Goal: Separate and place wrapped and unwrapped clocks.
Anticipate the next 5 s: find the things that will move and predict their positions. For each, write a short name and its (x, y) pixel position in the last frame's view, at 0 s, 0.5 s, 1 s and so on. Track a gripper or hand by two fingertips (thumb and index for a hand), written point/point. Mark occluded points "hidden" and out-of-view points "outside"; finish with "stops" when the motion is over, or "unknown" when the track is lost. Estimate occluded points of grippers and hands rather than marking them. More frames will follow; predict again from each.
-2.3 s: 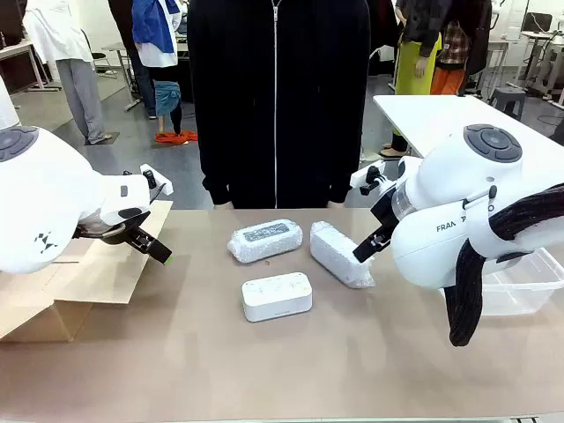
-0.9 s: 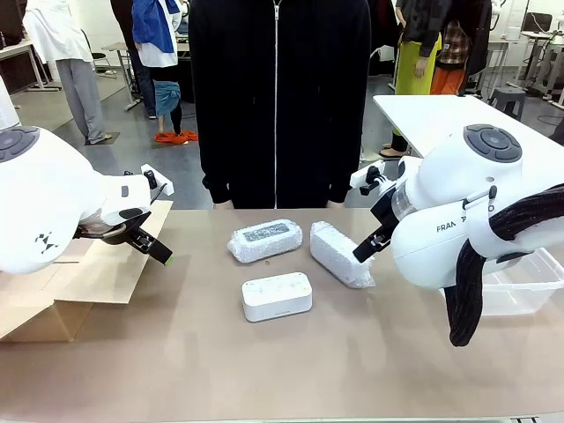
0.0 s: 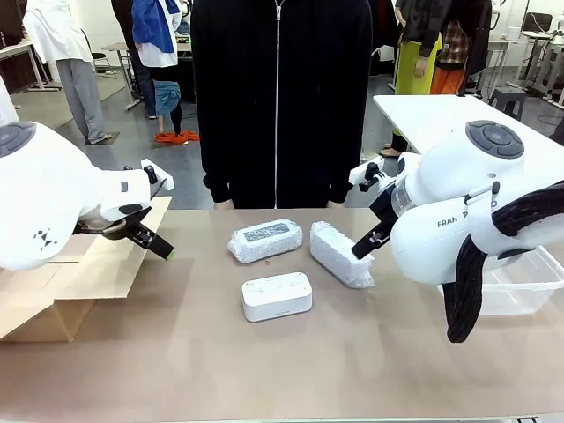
hand on the left: (234, 219)/(228, 230) (233, 219)/(227, 230) (233, 219)/(226, 230) (232, 219)/(226, 230) (232, 219)/(226, 230) (233, 219)/(226, 230) (233, 219)/(227, 230) (234, 219)/(228, 229) (229, 218)/(223, 228) (223, 217)/(217, 227) (223, 215)/(217, 226)
hand on the right: (326, 219)/(331, 230) (325, 219)/(331, 230) (325, 219)/(330, 229) (324, 219)/(330, 229) (325, 219)/(330, 230) (325, 220)/(330, 231) (302, 182)/(310, 190) (273, 134)/(284, 138) (261, 155)/(282, 172) (249, 175)/(280, 206) (253, 175)/(284, 207)
robot's left gripper: (168, 254)/(139, 235) (141, 214)/(114, 194) (84, 192)/(64, 176) (69, 192)/(49, 174) (73, 195)/(54, 176) stops
robot's right gripper: (388, 233)/(359, 254) (402, 188)/(376, 212) (420, 170)/(398, 193) (423, 162)/(402, 186) stops

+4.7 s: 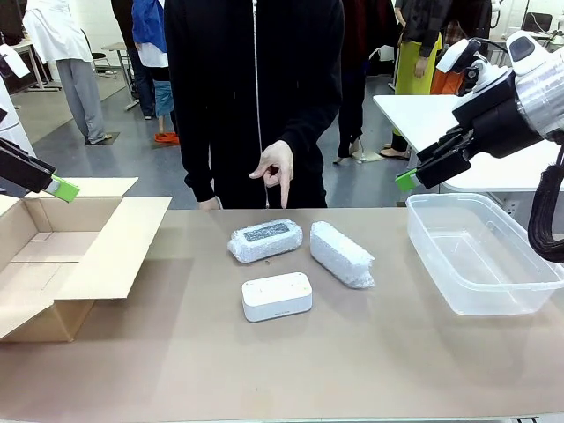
hand on the left: (221, 217)/(215, 227) (225, 213)/(218, 225) (228, 212)/(221, 224) stops
robot's right gripper: (421, 160)/(400, 185) (421, 160)/(400, 185) (421, 160)/(400, 185) (421, 160)/(400, 185) (336, 211)/(323, 243) (297, 263)/(295, 293) (294, 261)/(291, 293) (281, 275)/(280, 308) (284, 273)/(288, 304) (279, 274)/(283, 304) (280, 279)/(285, 310)

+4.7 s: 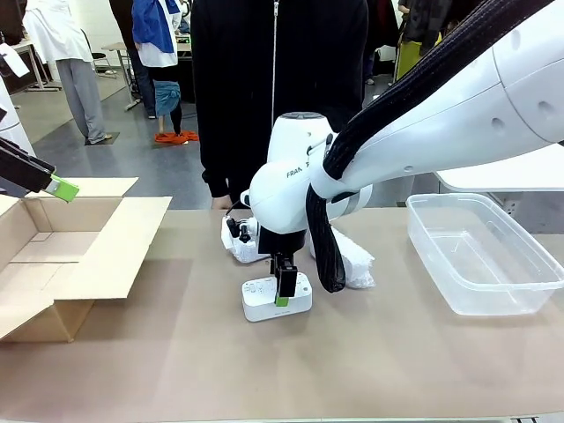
white unwrapped clock: (277, 297) (276, 296) (276, 295) (276, 293) (275, 253) (274, 208) (272, 196) (270, 197) (270, 197) (293, 173) (432, 126)
robot's right gripper: (278, 277)/(282, 307) (282, 280)/(287, 310) (279, 288)/(283, 314) (278, 296)/(280, 308) (278, 249)/(279, 275) (276, 191)/(272, 218) (272, 194)/(268, 220) (273, 193)/(268, 220) (273, 193)/(268, 220) (286, 181)/(278, 206) (450, 106)/(422, 121)

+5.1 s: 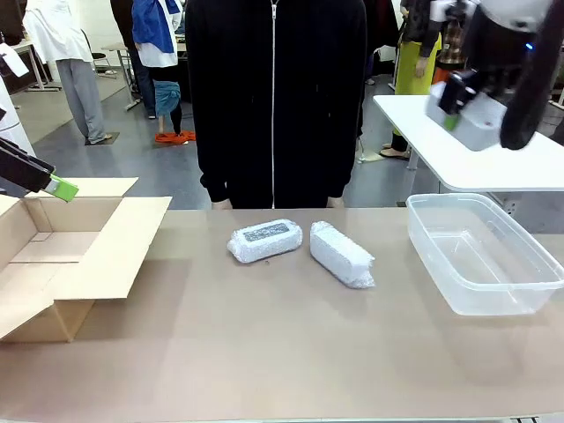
white unwrapped clock: (465, 116) (470, 163) (474, 211) (477, 244) (478, 258) (478, 271) stops
robot's right gripper: (478, 112)/(445, 125) (531, 176)/(493, 182) (508, 218)/(474, 221) (487, 254)/(456, 255) (496, 270)/(460, 271) (507, 256)/(467, 257) (514, 210)/(471, 214) (526, 174)/(479, 181) (532, 173)/(484, 181) stops

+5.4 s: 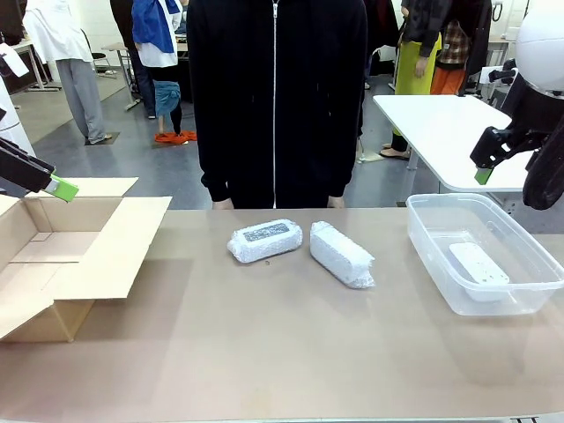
hand on the left: (234, 217)/(227, 227) (234, 217)/(227, 227) (234, 217)/(227, 227) (234, 217)/(227, 227) (232, 216)/(225, 227) (226, 216)/(220, 226) (222, 218)/(216, 228) (220, 218)/(214, 229) (223, 215)/(217, 225) (227, 214)/(221, 225) (230, 213)/(223, 225)
hand on the right: (328, 214)/(333, 225) (328, 215)/(333, 226) (328, 215)/(333, 226) (328, 215)/(333, 226) (297, 154)/(308, 164) (252, 163)/(271, 186) (241, 172)/(263, 200) (242, 176)/(264, 205) (246, 176)/(266, 206) (248, 174)/(267, 204) (250, 174)/(268, 204)
robot's left gripper: (72, 195)/(52, 175) (72, 195)/(52, 175) (72, 195)/(52, 175) (72, 195)/(52, 175) (72, 195)/(52, 175) (72, 195)/(52, 175) (72, 195)/(52, 175) (72, 195)/(52, 175) (73, 194)/(53, 175) (160, 165)/(139, 150) (222, 194)/(202, 179)
robot's right gripper: (533, 172)/(484, 180) (467, 174)/(433, 186) (412, 160)/(405, 185) (404, 173)/(397, 199) (409, 169)/(402, 195) stops

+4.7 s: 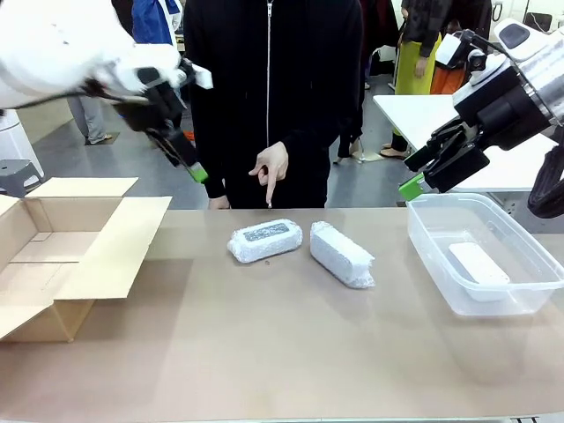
hand on the right: (249, 174)/(268, 204) (250, 174)/(268, 204) (253, 174)/(271, 204) (256, 174)/(274, 204) (256, 174)/(274, 204) (256, 174)/(275, 205) (257, 174)/(275, 205) (258, 174)/(276, 205) (258, 174)/(276, 205) (259, 174)/(276, 205) (266, 149)/(279, 172)
robot's left gripper: (198, 176)/(178, 162) (223, 195)/(204, 179) (221, 195)/(202, 180) (242, 208)/(227, 193) (258, 230)/(246, 214) (263, 240)/(253, 221) (267, 239)/(257, 219) (269, 240)/(259, 221) (269, 247)/(259, 229) (270, 250)/(260, 232) (268, 251)/(262, 240)

